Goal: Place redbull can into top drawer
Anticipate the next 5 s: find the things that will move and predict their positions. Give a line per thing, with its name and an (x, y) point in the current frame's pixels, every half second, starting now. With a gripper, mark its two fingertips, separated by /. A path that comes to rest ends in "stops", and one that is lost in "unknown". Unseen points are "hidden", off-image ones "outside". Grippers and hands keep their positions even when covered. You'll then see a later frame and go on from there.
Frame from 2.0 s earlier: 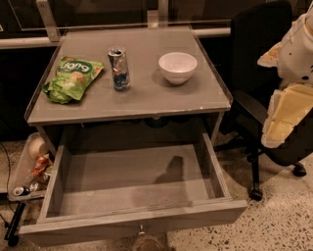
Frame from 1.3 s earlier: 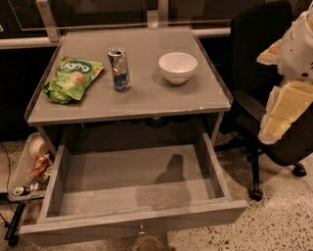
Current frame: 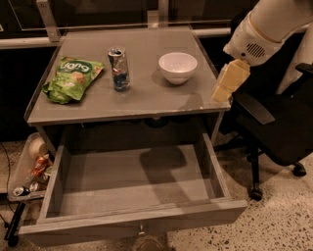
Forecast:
robot gripper: (216, 102)/(224, 50) (191, 97)/(207, 50) (176, 88)/(196, 45) (165, 82)/(185, 41) (152, 83)/(172, 43) (139, 85)/(159, 45) (130, 82)/(149, 45) (123, 77)/(141, 42) (119, 78)/(136, 41) (108, 76)/(125, 41) (107, 74)/(122, 43)

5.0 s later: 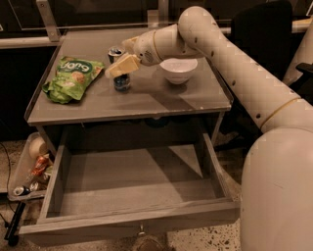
blue and silver Red Bull can: (119, 69) (120, 68) (120, 67) (127, 64) (138, 59) (144, 75) (150, 91) (155, 111) (159, 141) (159, 142) (156, 148)
robot gripper: (107, 74)/(122, 43) (108, 68)/(119, 49) (109, 65)/(118, 51) (114, 61)/(125, 46) (124, 56)/(137, 40) (130, 72)/(143, 55) (135, 88)/(149, 71) (139, 108)/(154, 91) (145, 138)/(161, 123) (145, 139)/(161, 125) (144, 144)/(161, 131)

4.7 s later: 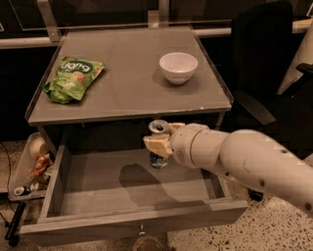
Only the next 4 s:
blue and silver Red Bull can: (159, 144) (155, 150) (155, 153) (155, 156) (156, 158) (157, 159) stops
robot gripper: (145, 141)/(162, 126) (143, 146)/(160, 134) (143, 150)/(161, 138) (144, 152)/(162, 141) (145, 155)/(163, 144) (146, 156)/(164, 145) (147, 156)/(165, 146) (147, 157)/(167, 146) (147, 156)/(169, 146)

